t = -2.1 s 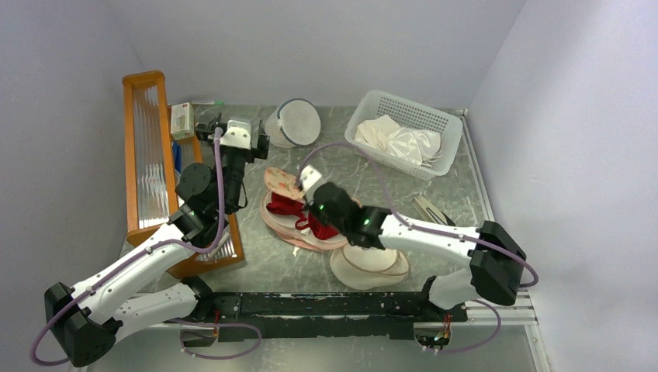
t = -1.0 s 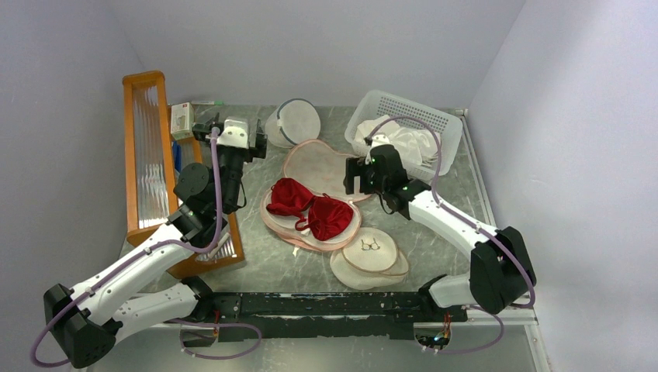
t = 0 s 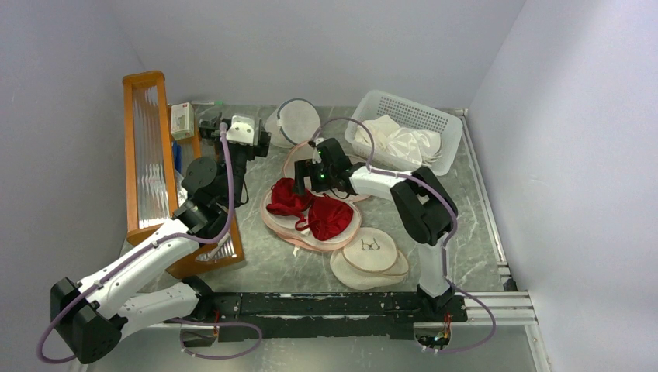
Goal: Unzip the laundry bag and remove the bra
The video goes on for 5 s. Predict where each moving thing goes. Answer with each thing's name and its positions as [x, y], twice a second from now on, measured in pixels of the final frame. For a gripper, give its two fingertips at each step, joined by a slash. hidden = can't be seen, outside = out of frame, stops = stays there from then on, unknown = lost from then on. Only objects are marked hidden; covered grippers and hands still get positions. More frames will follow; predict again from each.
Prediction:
red bra: [309, 210] [305, 216] [304, 220] [304, 220] [304, 220] [304, 220] [304, 220] [308, 212] [331, 180] [369, 113] [402, 67]
robot's right gripper: [293, 190]/[315, 186] [277, 205]/[297, 199] [289, 183]/[311, 176] [345, 205]/[359, 205] [345, 211]/[352, 211] [343, 216]/[348, 216] [340, 213]/[343, 214] [338, 202]/[339, 203] [351, 145]/[352, 145] [379, 78]/[381, 78] [408, 37]/[409, 38]

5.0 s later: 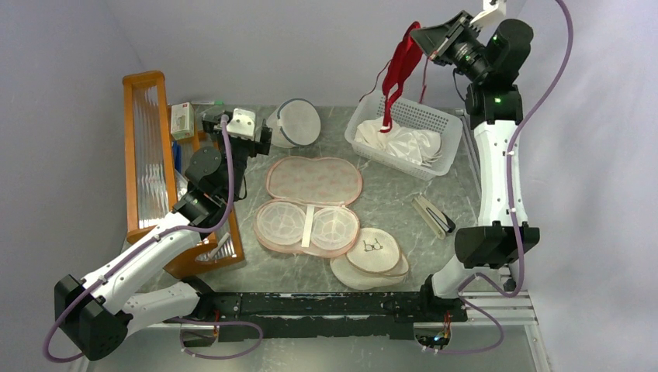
red bra: [402, 67] [408, 48] [414, 78] [384, 100] [386, 111] [390, 122] [396, 132] stops
robot's left gripper: [227, 111]/[263, 119] [226, 110]/[262, 118] [226, 109]/[262, 117] [226, 109]/[262, 117] [226, 109]/[262, 117] [225, 109]/[261, 116] [225, 109]/[261, 116] [225, 107]/[261, 114] [229, 109]/[264, 116] [238, 111]/[273, 120] [249, 115]/[283, 127]
robot's right gripper: [411, 32]/[412, 33] [435, 11]/[435, 11] [422, 46]/[422, 47] [401, 69]/[402, 70] [401, 86]/[402, 87] [402, 116]/[403, 116] [422, 145]/[424, 146] [425, 147]/[444, 157] [380, 145]/[407, 152] [319, 217]/[343, 208] [331, 189]/[356, 186]

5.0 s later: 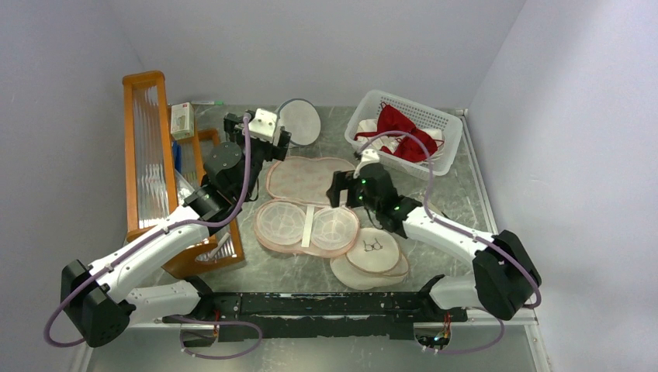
pink patterned laundry bag: [309, 206] [309, 206] [309, 206] [309, 206] [309, 206] [309, 206] [309, 206] [309, 206] [309, 206] [306, 190] [304, 190]
robot's left gripper: [249, 115]/[283, 126] [239, 112]/[273, 121] [239, 111]/[273, 120] [239, 111]/[273, 120] [238, 110]/[273, 119] [239, 110]/[273, 118] [239, 109]/[273, 118] [239, 109]/[273, 118] [238, 110]/[272, 118] [237, 110]/[271, 118] [233, 108]/[267, 116]
robot's right gripper: [328, 192]/[354, 188] [352, 180]/[369, 180] [315, 155]/[329, 147] [327, 165]/[334, 157] [328, 165]/[335, 156] [324, 161]/[333, 151] [324, 160]/[332, 152] [324, 160]/[325, 159] [323, 155]/[324, 155] [309, 139]/[310, 138] [307, 135]/[308, 134]

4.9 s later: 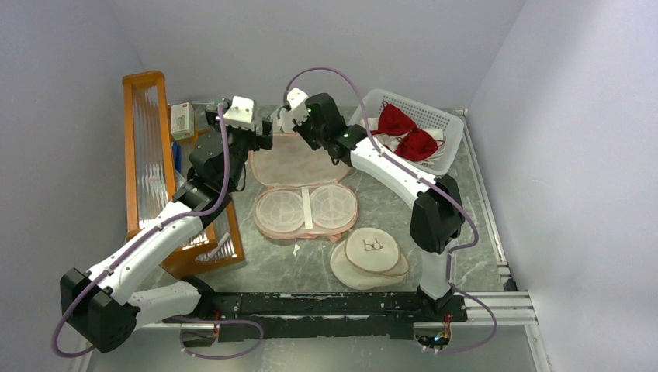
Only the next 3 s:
pink patterned laundry bag: [303, 187] [305, 202] [307, 209] stops
robot's left gripper: [234, 109]/[268, 116] [231, 108]/[266, 115] [229, 107]/[265, 115] [228, 107]/[263, 114] [228, 108]/[264, 115] [245, 109]/[278, 117] [236, 79]/[273, 87]
robot's right gripper: [307, 134]/[308, 133] [307, 164]/[308, 162] [317, 199]/[317, 198] [322, 232]/[323, 231] [314, 237]/[325, 227] [357, 162]/[384, 158] [413, 134]/[450, 139]

